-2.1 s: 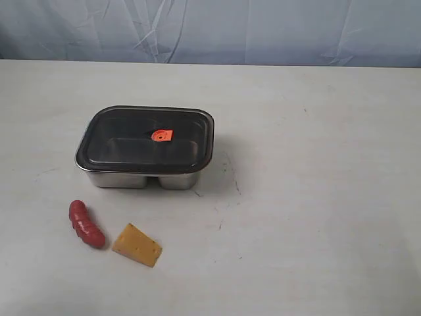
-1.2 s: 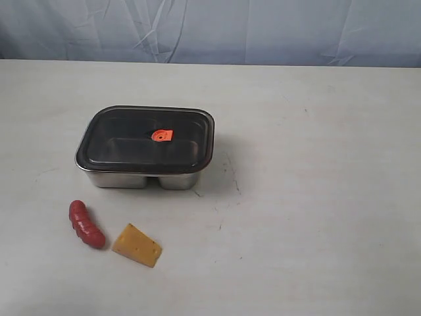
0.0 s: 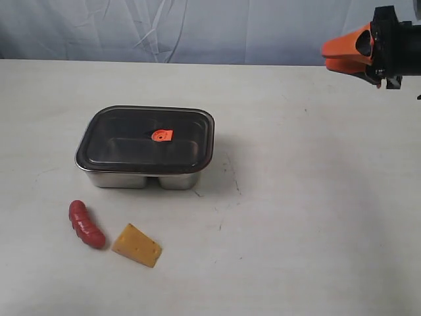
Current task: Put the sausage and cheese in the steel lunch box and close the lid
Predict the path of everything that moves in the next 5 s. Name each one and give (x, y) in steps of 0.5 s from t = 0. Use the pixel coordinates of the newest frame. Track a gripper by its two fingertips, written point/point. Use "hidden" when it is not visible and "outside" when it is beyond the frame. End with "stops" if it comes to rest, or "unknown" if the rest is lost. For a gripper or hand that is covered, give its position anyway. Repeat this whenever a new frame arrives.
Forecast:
dark translucent lid with orange valve: (146, 140) (146, 140) (146, 140) (146, 140) (143, 139) (143, 139) (143, 139) (141, 136) (160, 118) (159, 98) (202, 57)
robot's right gripper: (319, 50)/(326, 64) (291, 83)/(297, 99) (243, 121)/(248, 137) (212, 128)/(219, 144) (202, 121)/(209, 136) (203, 125)/(212, 140) (197, 130)/(205, 145) (200, 136)/(201, 138) (212, 117)/(213, 120) (210, 97)/(211, 99) (223, 64)/(224, 67)

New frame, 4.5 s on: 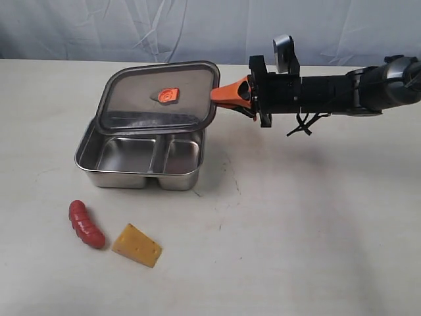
dark translucent lid with orange valve: (159, 98) (202, 57) (244, 39) (284, 88) (282, 120) (287, 160) (268, 178) (267, 178) (266, 179) (267, 174) (264, 167)
robot's right gripper: (210, 97)/(211, 99) (223, 64)/(224, 67) (288, 1)/(291, 1) (311, 64)/(313, 62) (289, 111)/(290, 108) (297, 196)/(297, 195) (268, 223)/(268, 222) (259, 225)/(259, 225) (256, 241)/(260, 220) (255, 244)/(263, 214) (246, 226)/(256, 196)

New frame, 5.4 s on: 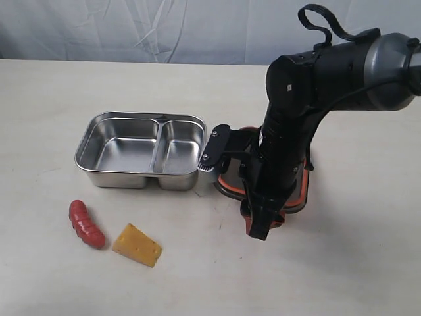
dark translucent lid with orange valve: (263, 170) (263, 167) (262, 164) (261, 158) (262, 152) (253, 149) (249, 160) (264, 175) stops
robot's right gripper: (252, 236)/(259, 206) (242, 244)/(254, 201) (251, 254)/(263, 203) (240, 233)/(255, 183) (255, 232)/(267, 179) (223, 209)/(243, 156) (216, 229)/(237, 177) (228, 253)/(247, 202) (174, 102)/(233, 63) (174, 191)/(226, 158) (198, 191)/(198, 191)

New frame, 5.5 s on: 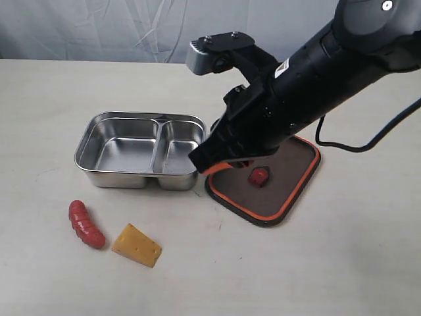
red sausage: (86, 224) (86, 224) (86, 224) (86, 224) (86, 224) (86, 224) (84, 226) (79, 230) (71, 230) (68, 153) (81, 111)
robot's left gripper: outside outside outside outside (20, 203)/(54, 179) (45, 225)/(80, 208) (59, 230)/(92, 213) (70, 241)/(92, 230) (67, 241)/(89, 233) (55, 184)/(79, 177) (77, 115)/(98, 112)
robot's right gripper: (201, 167)/(201, 167) (221, 154)/(221, 154) (233, 156)/(233, 156) (236, 159)/(236, 159) (238, 164)/(238, 164) (240, 169)/(240, 169) (242, 173)/(242, 173) (245, 178)/(245, 178) stops

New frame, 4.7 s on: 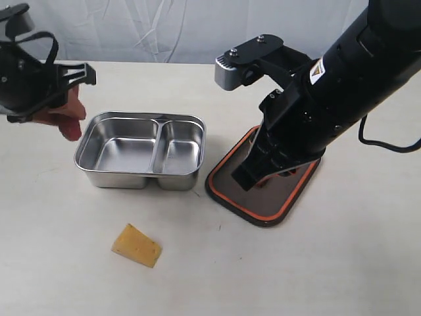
red sausage: (68, 115) (90, 118) (105, 133) (120, 147) (137, 156) (120, 154) (110, 153) stops
robot's left gripper: (62, 120)/(85, 115) (86, 119)/(106, 116) (96, 146)/(116, 144) (102, 145)/(122, 143) (100, 144)/(121, 143) (110, 89)/(111, 89) (104, 194)/(104, 194) (101, 215)/(89, 260) (125, 209)/(99, 253) (135, 212)/(111, 252) (139, 216)/(117, 255)
robot's right gripper: (247, 177)/(247, 177) (247, 177)/(247, 177) (247, 177)/(247, 177) (246, 174)/(246, 174) (253, 171)/(253, 171) (267, 166)/(267, 166) (294, 141)/(294, 141) stops

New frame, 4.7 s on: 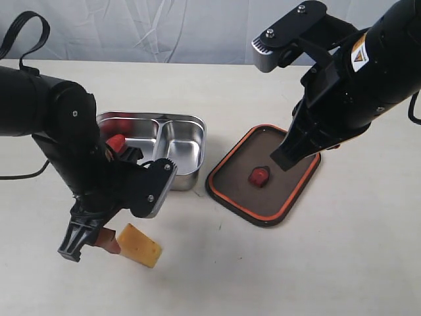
yellow cheese wedge: (137, 246) (138, 246) (139, 247) (152, 208) (173, 143) (186, 104) (188, 121) (186, 141) (184, 159) stops
robot's left gripper: (138, 211)/(116, 251) (140, 218)/(118, 257) (144, 235)/(129, 261) (143, 227)/(132, 252) (166, 128)/(172, 154) (175, 104)/(195, 116) (177, 127)/(196, 136) (177, 127)/(199, 137) (185, 111)/(187, 112) (140, 116)/(140, 116) (98, 151)/(98, 152)
robot's right gripper: (293, 142)/(293, 142) (293, 142)/(293, 142) (293, 142)/(293, 142) (293, 142)/(293, 142) (292, 141)/(292, 141) (290, 142)/(290, 142) (290, 144)/(290, 144) (291, 145)/(291, 145) (290, 142)/(290, 142) (303, 133)/(303, 133) (364, 109)/(364, 109)

